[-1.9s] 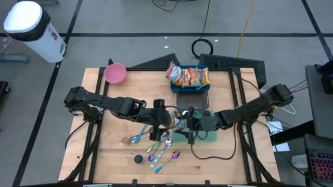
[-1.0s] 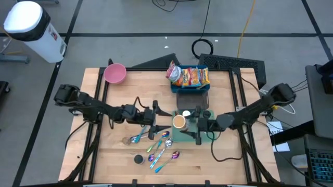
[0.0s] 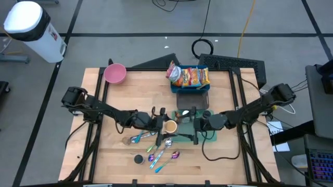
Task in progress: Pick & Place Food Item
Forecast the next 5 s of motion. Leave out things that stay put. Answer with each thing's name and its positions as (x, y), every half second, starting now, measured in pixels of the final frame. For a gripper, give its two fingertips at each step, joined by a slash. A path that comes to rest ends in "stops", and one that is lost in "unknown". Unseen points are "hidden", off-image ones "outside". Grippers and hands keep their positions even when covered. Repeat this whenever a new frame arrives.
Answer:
jar with tan lid: (170, 126) (170, 126) (170, 126) (172, 124) (188, 126) (202, 131) (205, 131) stops
robot's left gripper: (179, 124)/(177, 135) (174, 121)/(175, 132) (175, 123)/(174, 134) (175, 122)/(175, 133) (168, 119)/(168, 132) (169, 119)/(168, 131) (169, 119)/(168, 131) (169, 118)/(168, 130) (154, 123)/(151, 137) (137, 121)/(136, 132) (125, 137)/(125, 145)
robot's right gripper: (177, 133)/(177, 118) (177, 132)/(179, 117) (168, 133)/(170, 118) (169, 130)/(170, 120) (187, 128)/(189, 118) (202, 137)/(203, 127) (204, 136)/(206, 127) (206, 138)/(206, 127) (211, 133)/(210, 121) (222, 138)/(218, 123) (208, 142)/(206, 127)

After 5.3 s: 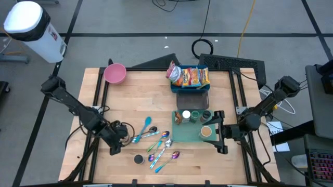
small bottle with brown cap: (126, 141) (126, 141) (126, 140) (127, 138) (127, 137) (128, 136) (129, 136) (131, 136) (145, 134) (159, 133) (171, 132)
robot's left gripper: (124, 139)/(124, 147) (125, 137)/(125, 143) (125, 135)/(125, 141) (122, 136)/(124, 142) (126, 131)/(128, 141) (129, 130)/(131, 140) (131, 131)/(132, 140) (133, 133)/(134, 139) (149, 124)/(150, 131) (172, 128)/(172, 135) (172, 128)/(172, 135)
robot's right gripper: (204, 141)/(203, 126) (204, 141)/(203, 126) (204, 142)/(202, 127) (204, 142)/(202, 127) (204, 142)/(202, 127) (204, 142)/(202, 127) (204, 142)/(202, 127) (203, 142)/(202, 127) (196, 138)/(195, 124) (171, 135)/(173, 123) (169, 138)/(169, 127)

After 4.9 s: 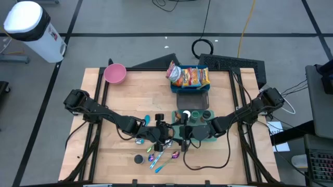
small bottle with brown cap: (170, 132) (175, 132) (190, 131) (198, 132) (194, 132) (189, 132) (189, 132) (194, 130) stops
robot's left gripper: (173, 128)/(172, 135) (173, 128)/(173, 137) (170, 125)/(169, 140) (170, 123)/(169, 137) (170, 123)/(169, 136) (170, 122)/(170, 135) (170, 122)/(170, 135) (170, 122)/(170, 135) (169, 123)/(169, 136) (153, 130)/(151, 144) (136, 138)/(133, 150)
robot's right gripper: (168, 138)/(169, 126) (170, 135)/(170, 129) (186, 134)/(187, 128) (195, 135)/(196, 129) (189, 132)/(190, 126) (180, 135)/(179, 129) (188, 134)/(188, 128) (190, 135)/(190, 125) (189, 134)/(189, 123) (192, 144)/(189, 131) (192, 144)/(188, 132)

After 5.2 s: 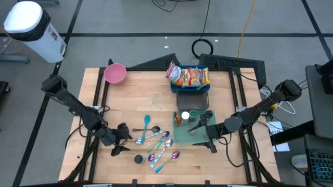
spice jar with black lid: (139, 159) (139, 159) (143, 159) (144, 159) (144, 159) (144, 159) (144, 159) (144, 159) (145, 150) (157, 135) (167, 133)
robot's left gripper: (132, 139)/(130, 150) (137, 149)/(133, 160) (143, 152)/(139, 163) (144, 153)/(140, 165) (146, 155)/(141, 167) (146, 155)/(142, 167) (147, 156)/(142, 168) (151, 155)/(146, 167) (149, 156)/(147, 162) (161, 134)/(161, 140) (169, 133)/(169, 139)
robot's right gripper: (192, 144)/(188, 132) (192, 144)/(188, 132) (192, 145)/(188, 132) (192, 145)/(188, 132) (192, 145)/(188, 132) (192, 145)/(188, 132) (192, 145)/(188, 132) (192, 145)/(188, 132) (192, 144)/(188, 132) (182, 139)/(182, 127) (169, 137)/(170, 125)

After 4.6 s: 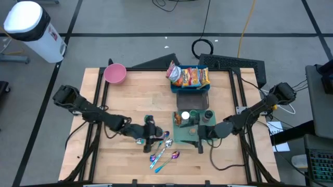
spice jar with black lid: (160, 133) (167, 133) (168, 132) (169, 132) (178, 131) (186, 130) (185, 132) stops
robot's left gripper: (163, 133)/(163, 139) (169, 133)/(169, 139) (169, 132)/(169, 137) (169, 131)/(170, 138) (167, 131)/(166, 143) (166, 128)/(164, 140) (163, 122)/(162, 134) (161, 122)/(160, 133) (156, 124)/(157, 134) (139, 120)/(146, 126) (141, 122)/(147, 127)
robot's right gripper: (181, 140)/(180, 127) (167, 138)/(168, 126) (164, 137)/(165, 125) (164, 136)/(164, 128) (173, 135)/(173, 127) (184, 133)/(184, 126) (181, 136)/(180, 129) (182, 139)/(181, 127) (186, 142)/(184, 127) (189, 144)/(187, 128) (188, 144)/(187, 128)

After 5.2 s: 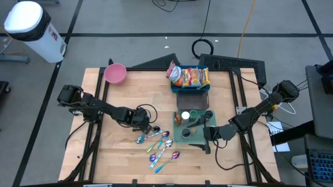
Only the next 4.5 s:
blue plastic spoon: (145, 128) (142, 124) (151, 120) (156, 117) (159, 116) (163, 117) (163, 117) (163, 117) (164, 118) (166, 119)
silver spoon with patterned handle: (148, 137) (135, 138) (132, 138) (132, 138) (132, 138) (132, 138) (132, 138) (132, 138) hidden hidden
robot's left gripper: (141, 122)/(145, 125) (143, 122)/(144, 123) (154, 119)/(155, 119) (161, 110)/(162, 111) (164, 111)/(164, 112) (169, 112)/(169, 113) (168, 112)/(168, 112) (168, 114)/(169, 115) (169, 114)/(169, 116) (169, 116)/(172, 126)
robot's right gripper: (188, 144)/(187, 128) (188, 144)/(187, 128) (187, 140)/(187, 124) (178, 127)/(181, 113) (171, 122)/(175, 108) (172, 120)/(176, 108) (173, 115)/(175, 111) (174, 113)/(175, 112) (176, 113)/(176, 113) (177, 112)/(177, 112)

